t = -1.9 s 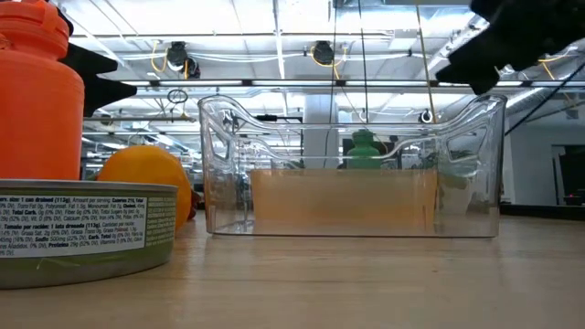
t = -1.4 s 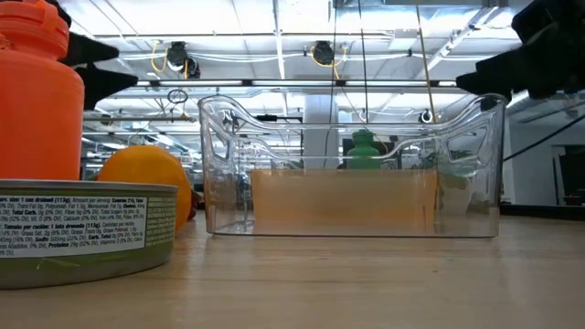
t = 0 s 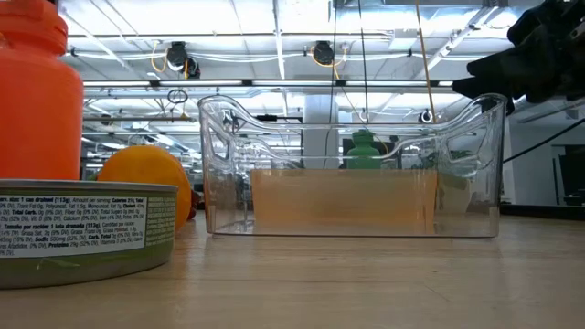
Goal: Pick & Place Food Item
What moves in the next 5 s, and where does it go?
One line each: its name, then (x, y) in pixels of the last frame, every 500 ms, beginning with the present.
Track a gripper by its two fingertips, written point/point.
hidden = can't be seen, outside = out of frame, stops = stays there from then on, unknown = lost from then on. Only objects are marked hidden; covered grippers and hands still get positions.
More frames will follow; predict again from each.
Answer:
orange plastic bottle: (27, 122) (44, 113) (120, 84) (283, 23) (342, 42) (340, 35) (340, 30) (336, 26) (323, 30) (309, 53) (296, 107)
robot's left gripper: (56, 37)/outside (49, 57)/(31, 33) outside outside (305, 5)/outside outside outside outside outside (277, 20)/(285, 15) (284, 83)/(292, 79)
robot's right gripper: (463, 81)/(451, 95) (462, 80)/(451, 95) (463, 80)/(451, 94) (451, 43)/(438, 64) (368, 39)/(364, 61) (325, 55)/(329, 72) (325, 47)/(329, 63) (324, 45)/(327, 60) (327, 37)/(332, 56) outside/(390, 23) (403, 6)/(391, 36)

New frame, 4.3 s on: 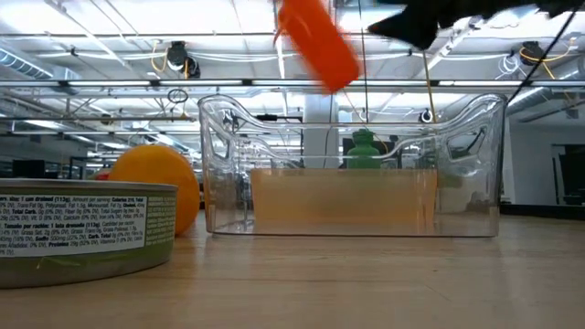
orange plastic bottle: (314, 32) (300, 85) (293, 139) (295, 159) (305, 165) stops
small red-labelled tin can: hidden hidden hidden hidden hidden hidden hidden hidden hidden (96, 186) (114, 189)
robot's left gripper: (290, 8)/(295, 0) (282, 53)/(291, 49) (281, 117)/(290, 113) (286, 136)/(295, 131) (284, 138)/(302, 129) (262, 67)/(272, 52) (172, 81)/(174, 47) (86, 158)/(103, 132) (71, 189)/(86, 180) (57, 206)/(71, 206) (48, 214)/(54, 216)
robot's right gripper: outside/(365, 26) outside/(391, 31) (403, 10)/(391, 39) (400, 24)/(391, 50) (400, 24)/(391, 50) (400, 23)/(391, 51) (402, 33)/(393, 63) (403, 40)/(395, 70) stops

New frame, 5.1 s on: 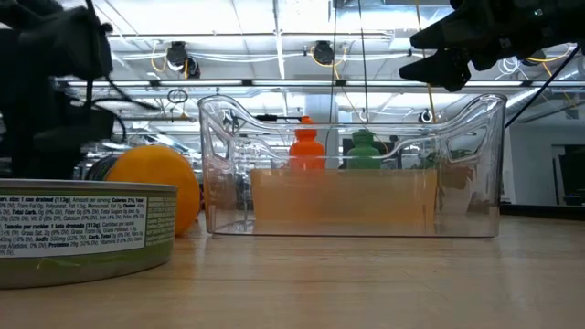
small red-labelled tin can: (119, 190) (121, 190) (121, 190) (122, 190) (138, 184) (201, 165) (263, 146) (314, 131) hidden hidden hidden
orange fruit: (153, 191) (153, 191) (153, 191) (153, 191) (152, 191) (149, 191) (146, 190) (142, 190) (134, 189) (129, 189) (129, 189)
clear plastic bin: (352, 172) (352, 172) (352, 172) (352, 172) (351, 172) (347, 172) (343, 172) (337, 172) (328, 172) (323, 172) (323, 172)
robot's left gripper: (58, 205)/(65, 206) (97, 154)/(115, 133) (100, 186)/(130, 169) (102, 203)/(126, 196) (126, 177)/(138, 170) (222, 69)/(227, 65) (278, 122)/(278, 132) (307, 129)/(306, 143) (309, 136)/(306, 153) (305, 76)/(309, 85) (280, 57)/(285, 46)
robot's right gripper: (403, 42)/(396, 71) (403, 42)/(396, 72) (404, 44)/(396, 73) (404, 44)/(396, 73) (404, 44)/(396, 73) (404, 44)/(396, 73) (403, 45)/(396, 73) (404, 46)/(396, 74) (405, 51)/(397, 78) (405, 52)/(398, 79) (393, 99)/(381, 116)

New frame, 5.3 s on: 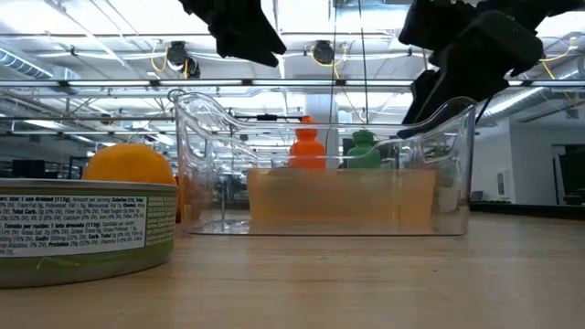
green tuna can: (62, 232) (62, 232) (62, 232) (62, 232) (55, 214) (44, 183) (40, 177) (36, 177) (36, 169) (43, 148) (50, 127)
orange fruit: (129, 189) (129, 189) (129, 189) (129, 189) (133, 190) (139, 192) stops
clear plastic bin: (324, 172) (351, 172) (360, 172) stops
robot's left gripper: (277, 63)/(283, 52) (275, 66)/(280, 56) (239, 61)/(236, 45) (101, 117)/(82, 82) (69, 201)/(74, 182) outside outside/(3, 172) (17, 83)/(44, 45) outside/(15, 102) (43, 131)/(72, 104) (32, 165)/(51, 150)
robot's right gripper: (410, 129)/(398, 137) (434, 127)/(423, 136) (436, 77)/(419, 97) (442, 59)/(425, 77) (448, 37)/(424, 63) stops

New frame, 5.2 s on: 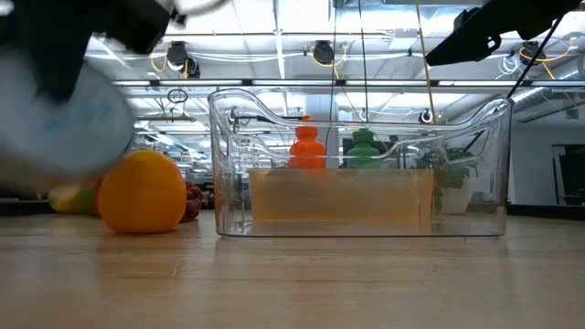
green tuna can: (53, 119) (229, 45) (342, 7) (353, 21) (356, 64) (359, 122) hidden hidden hidden hidden hidden
clear plastic bin: (360, 172) (360, 172) (360, 172) (360, 172) (360, 172) (378, 165) (423, 149) (450, 168) stops
robot's left gripper: (61, 111)/(73, 90) (269, 1)/outside (340, 12)/outside (340, 17)/outside outside outside (282, 20)/outside (282, 20)/outside (280, 33)/outside (287, 49)/(298, 12) (287, 52)/(299, 16)
robot's right gripper: (449, 34)/(424, 60) outside/(387, 18) outside/(352, 22) outside/(350, 18) (358, 59)/(358, 64) (357, 132)/(357, 127) (352, 141)/(352, 134) (349, 134)/(350, 129) (367, 47)/(361, 57) (446, 68)/(424, 80) (506, 97)/(493, 102)

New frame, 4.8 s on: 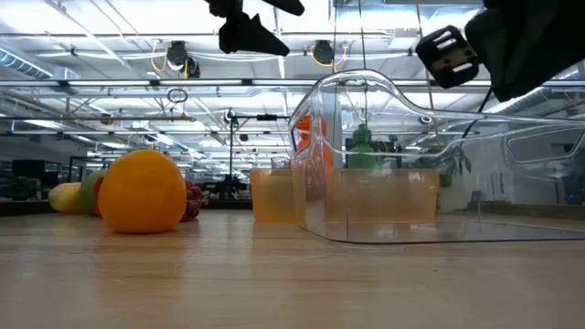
clear plastic bin: (450, 168) (450, 168) (437, 169) (424, 170) (410, 171) stops
robot's left gripper: (287, 52)/(299, 15) (287, 53)/(299, 16) (287, 52)/(298, 17) (287, 52)/(298, 17) (286, 53)/(297, 18) (251, 77)/(261, 46) (5, 92)/(28, 88) outside outside/(31, 175) (7, 175)/(61, 168) outside
robot's right gripper: (494, 90)/(492, 91) (508, 102)/(470, 115) (486, 145)/(473, 146) (401, 123)/(400, 124) (400, 108)/(383, 115) (454, 24)/(430, 47) (467, 49)/(443, 65) (483, 67)/(455, 81) (486, 62)/(456, 77) (482, 50)/(452, 66) (479, 44)/(449, 61)

